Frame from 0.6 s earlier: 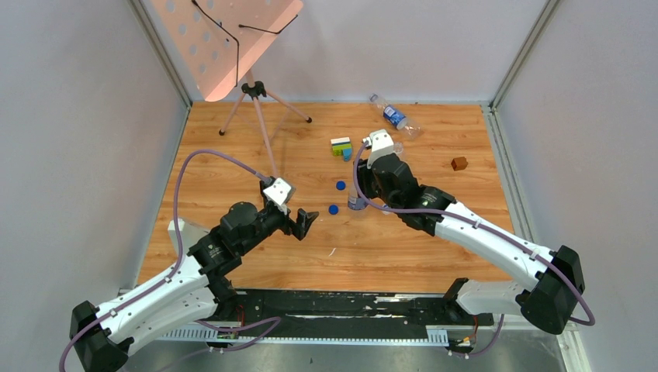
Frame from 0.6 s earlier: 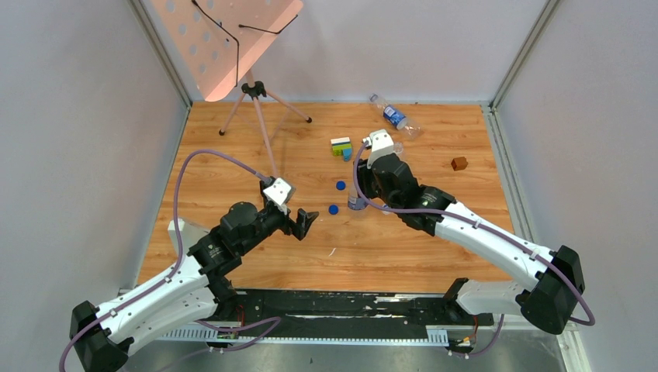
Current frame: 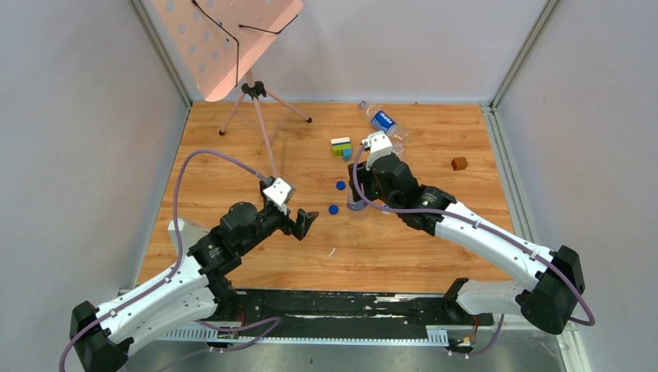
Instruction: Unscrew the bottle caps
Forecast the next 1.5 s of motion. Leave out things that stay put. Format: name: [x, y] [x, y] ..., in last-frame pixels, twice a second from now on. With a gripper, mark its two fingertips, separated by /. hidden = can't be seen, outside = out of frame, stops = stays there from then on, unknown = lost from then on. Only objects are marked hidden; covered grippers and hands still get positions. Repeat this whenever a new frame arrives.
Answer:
robot's left gripper: [293, 192]/[317, 211] [286, 188]/[312, 205] [254, 179]/[284, 185] unknown
robot's right gripper: [351, 182]/[372, 175] [362, 174]/[392, 166] [444, 157]/[474, 169] unknown

